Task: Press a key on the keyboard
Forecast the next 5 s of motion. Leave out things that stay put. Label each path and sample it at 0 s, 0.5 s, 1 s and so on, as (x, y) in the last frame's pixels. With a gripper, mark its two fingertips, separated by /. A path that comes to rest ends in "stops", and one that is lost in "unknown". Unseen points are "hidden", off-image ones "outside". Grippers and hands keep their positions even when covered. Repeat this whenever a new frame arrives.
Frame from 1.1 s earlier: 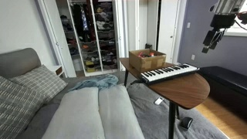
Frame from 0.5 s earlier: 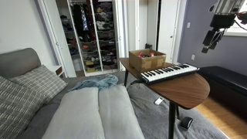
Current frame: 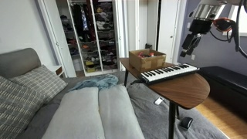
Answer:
gripper: (188, 55)/(183, 57) (181, 60)/(176, 62) (181, 61)/(175, 62) (176, 64)/(172, 65) (174, 69)/(173, 69) (173, 72)/(173, 72) (171, 72)/(171, 73) (170, 73)/(170, 73) (170, 73)/(170, 73) (170, 72)/(170, 73) (171, 65)/(170, 65)

